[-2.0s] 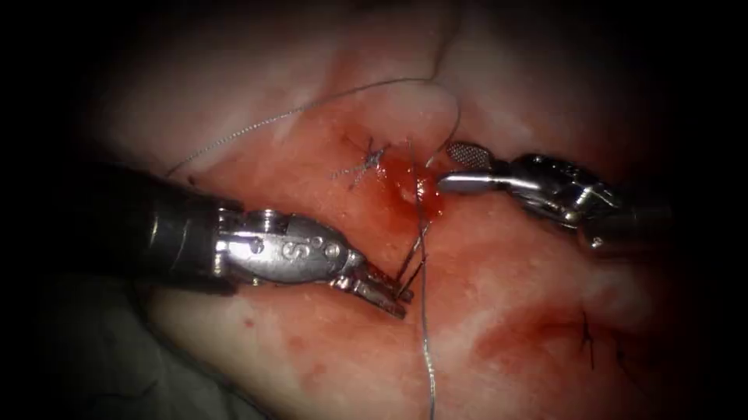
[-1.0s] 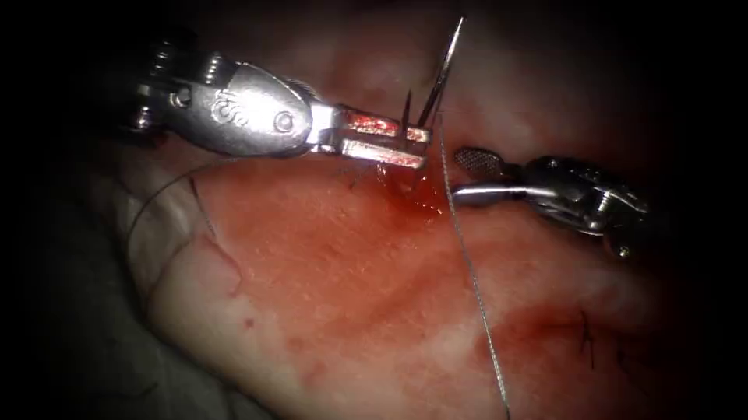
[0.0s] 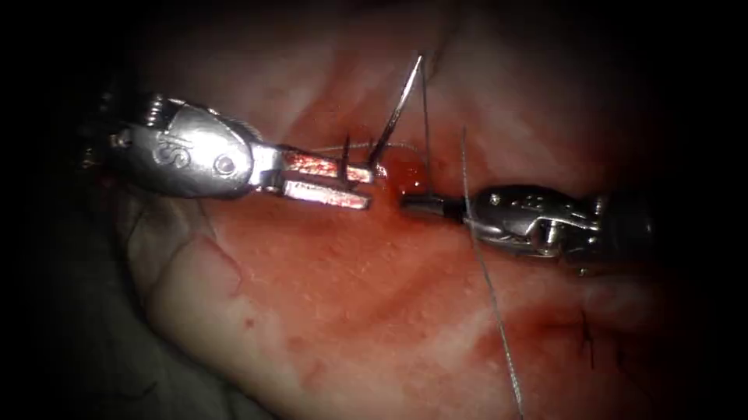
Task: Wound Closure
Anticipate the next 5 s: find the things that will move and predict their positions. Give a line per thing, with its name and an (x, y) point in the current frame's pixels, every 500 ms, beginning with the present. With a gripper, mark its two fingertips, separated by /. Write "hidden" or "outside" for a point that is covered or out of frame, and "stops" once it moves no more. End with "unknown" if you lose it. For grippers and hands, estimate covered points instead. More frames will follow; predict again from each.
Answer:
curved suture needle: (386, 128) (320, 187) (265, 151) (278, 136) (351, 93) (413, 120) (415, 140) (417, 158) (414, 167) (439, 187) (459, 187)
grey suture thread: (392, 192) (376, 222) (356, 185) (363, 177) (395, 163) (415, 163) (418, 163) (421, 163) stops
left gripper: (374, 177)/(368, 204) (307, 225)/(302, 249) (249, 186)/(245, 210) (265, 172)/(261, 196) (349, 136)/(348, 159) (406, 176)/(406, 195) (407, 190)/(406, 207) (407, 203)/(406, 218) (406, 207)/(403, 222) (386, 149)/(380, 254) (362, 212)/(362, 222)
right gripper: (401, 199)/(400, 207) (361, 335)/(359, 345) (419, 234)/(403, 299) (438, 195)/(422, 253) (537, 170)/(521, 229) (587, 108)/(570, 163) (504, 117)/(491, 161) (432, 126)/(423, 158) (400, 140)/(397, 153) (432, 141)/(431, 155) (462, 135)/(458, 149)

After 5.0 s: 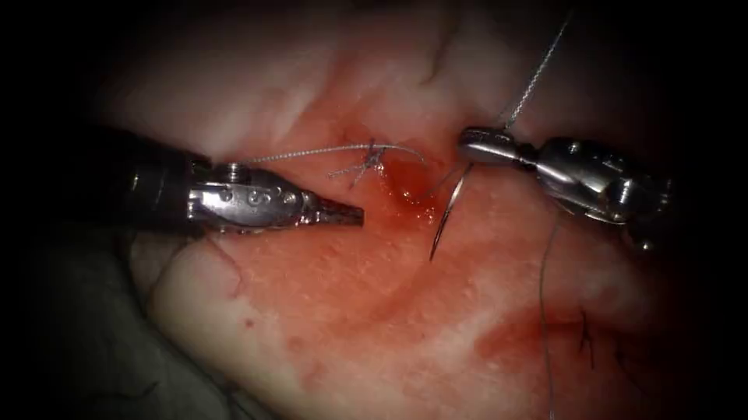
curved suture needle: (459, 187) (450, 191) (445, 193) (448, 185) (443, 177) (423, 182) (410, 185) (413, 190) (411, 195) (407, 199) (404, 202)
grey suture thread: (427, 163) (427, 163) (421, 161) (418, 161) (410, 161) (402, 161) stops
left gripper: (362, 212)/(362, 222) (409, 198)/(407, 204) (412, 195)/(408, 202) (413, 196)/(409, 203) (411, 203)/(406, 209) (397, 215)/(392, 221) (369, 224)/(364, 229) (382, 256)/(377, 261) (387, 267)/(381, 273) (368, 269)/(362, 275) (361, 268)/(356, 274)
right gripper: (462, 135)/(458, 149) (457, 134)/(453, 147) (453, 133)/(448, 146) (459, 124)/(454, 136) (455, 112)/(450, 123) (434, 118)/(428, 130) (420, 126)/(414, 137) (424, 133)/(418, 144) (423, 136)/(417, 148) (416, 140)/(410, 154) (412, 144)/(405, 158)

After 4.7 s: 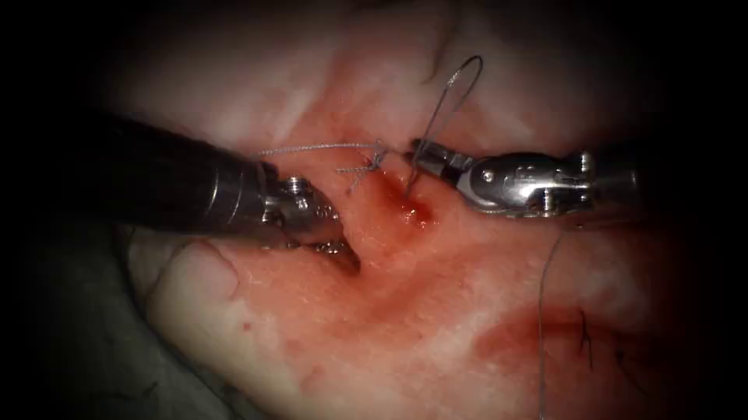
curved suture needle: (406, 201) (403, 203) (401, 206) (403, 202) (407, 197) (408, 193) (409, 189) (410, 187) (408, 188) (403, 195) (386, 222)
right gripper: (414, 142)/(407, 156) (410, 145)/(404, 159) (407, 148)/(402, 161) (411, 143)/(406, 156) (421, 133)/(415, 146) (425, 124)/(419, 138) (425, 118)/(421, 131) (427, 112)/(422, 125) (422, 118)/(417, 131) (412, 130)/(407, 143) (396, 165)/(392, 177)

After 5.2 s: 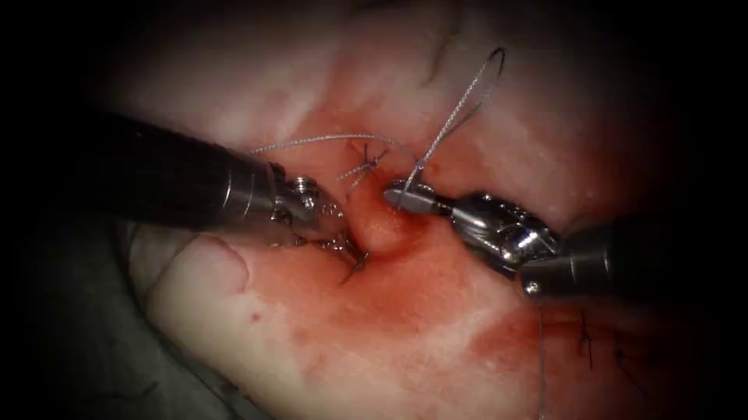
curved suture needle: (378, 237) (390, 224) (412, 204) (413, 202) (414, 202) (415, 203) (398, 212) (370, 255) (365, 205) (365, 132) (366, 58)
grey suture thread: (404, 155) (410, 159) (414, 163) (411, 161) (410, 161) (409, 161) (399, 162) (378, 168) (366, 168) (355, 165) (345, 163)
left gripper: (365, 261)/(360, 267) (367, 240)/(362, 247) (384, 221)/(379, 230) (387, 220)/(382, 237) (393, 223)/(388, 240) (400, 227)/(394, 243) (382, 241)/(374, 259) (350, 305)/(341, 323) (345, 255)/(337, 276) (347, 178)/(340, 202) (349, 100)/(344, 127)
right gripper: (388, 184)/(385, 196) (414, 171)/(400, 208) (450, 160)/(438, 201) (452, 163)/(440, 202) (453, 165)/(440, 205) (453, 168)/(441, 207) (452, 170)/(439, 210) (450, 173)/(439, 213) (445, 177)/(433, 219) (439, 181)/(425, 227) (434, 186)/(417, 234)

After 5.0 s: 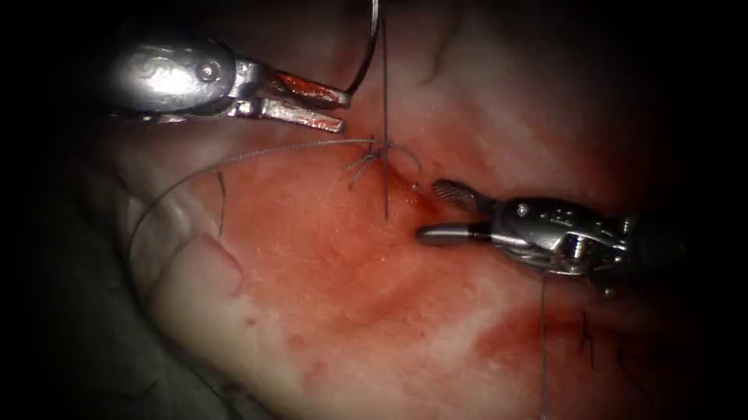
curved suture needle: (366, 58) (367, 52) (365, 67) (351, 96) (319, 83) (287, 70) (284, 74) (300, 99) (308, 138) (303, 161) (292, 151)
grey suture thread: (345, 163) (344, 163) (343, 168) (351, 185) (353, 179) (356, 172) (358, 171) (365, 178) (374, 210) (396, 227) (421, 210)
left gripper: (349, 100)/(344, 127) (353, 91)/(348, 117) (351, 110)/(346, 136) (334, 150)/(329, 175) (301, 135)/(297, 159) (269, 119)/(264, 143) (264, 124)/(260, 148) (277, 151)/(271, 176) (275, 192)/(268, 216) (260, 217)/(253, 241) (248, 209)/(240, 232)
right gripper: (434, 186)/(417, 234) (385, 198)/(370, 239) (359, 227)/(356, 236) (354, 287)/(350, 300) (375, 267)/(366, 300) (397, 247)/(382, 301) (401, 225)/(386, 280) (387, 255)/(382, 277) outside outside (401, 331)/(387, 384)

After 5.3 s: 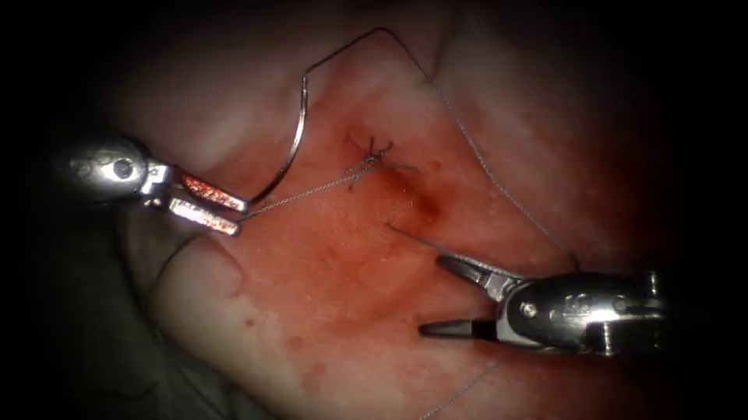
curved suture needle: (292, 150) (304, 154) (305, 156) (307, 158) (310, 158) (312, 158) (319, 166) (331, 178) stops
grey suture thread: (421, 210) (421, 204) (423, 209) (426, 215) (427, 223) (417, 228) (406, 230) (409, 233) (406, 233) (397, 233) (392, 233)
left gripper: (247, 207)/(238, 230) (259, 210)/(251, 234) (262, 213)/(253, 237) (264, 216)/(256, 240) (267, 216)/(259, 240) (269, 216)/(261, 241) (277, 224)/(268, 249) (289, 236)/(281, 259) stops
right gripper: (438, 259)/(420, 330) (404, 231)/(387, 293) (404, 252)/(393, 290) (403, 273)/(400, 288) outside outside outside (487, 204)/(461, 275) (385, 240)/(366, 293) (344, 346)/(336, 371) (319, 409)/(318, 418)

